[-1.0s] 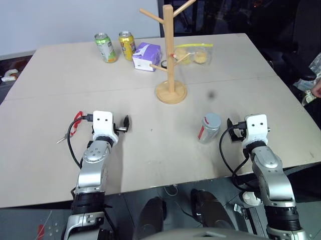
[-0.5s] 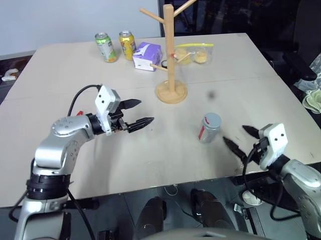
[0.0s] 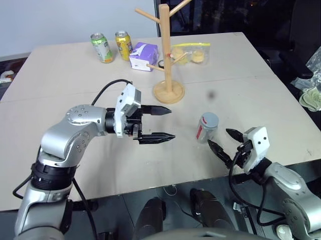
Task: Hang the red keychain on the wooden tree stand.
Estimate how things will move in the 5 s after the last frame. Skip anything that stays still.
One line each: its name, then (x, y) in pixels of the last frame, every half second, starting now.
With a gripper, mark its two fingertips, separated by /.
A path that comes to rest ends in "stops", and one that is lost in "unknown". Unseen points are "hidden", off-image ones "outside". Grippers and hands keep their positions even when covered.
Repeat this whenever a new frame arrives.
silver can with red label: (207, 127) (207, 127) (208, 126) (240, 100) (249, 94) (251, 95) (251, 95) (251, 95) (253, 95) (252, 95) (256, 97)
left gripper: (172, 111)/(176, 136) (168, 116)/(171, 140) (165, 116)/(169, 140) (170, 98)/(178, 122) (181, 95)/(190, 118) (188, 96)/(197, 120) (186, 100)/(195, 122) (160, 91)/(170, 112) (139, 93)/(152, 110) (70, 95)/(95, 99) (58, 122)/(83, 121)
right gripper: (208, 140)/(226, 129) (200, 132)/(218, 122) (198, 125)/(217, 119) (228, 99)/(250, 94) (237, 92)/(261, 89) (239, 92)/(262, 90) (241, 92)/(265, 90) (244, 83)/(268, 72) (215, 101)/(230, 84) (189, 113)/(199, 91) (180, 119)/(186, 95)

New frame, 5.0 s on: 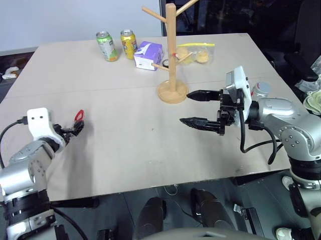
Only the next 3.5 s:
red keychain with key: (73, 127) (73, 127) (84, 115) (151, 66) (172, 65) (170, 67) (172, 67) (174, 68)
left gripper: (58, 122)/(83, 121) (76, 124)/(84, 122) (88, 113)/(90, 115) (146, 64)/(148, 66) (169, 62)/(171, 64) (166, 62)/(168, 65) (165, 61)/(169, 67) (161, 60)/(170, 72)
right gripper: (180, 119)/(186, 95) (179, 118)/(187, 94) (182, 115)/(192, 92) (194, 95)/(213, 75) (194, 88)/(217, 69) (196, 88)/(219, 71) stops

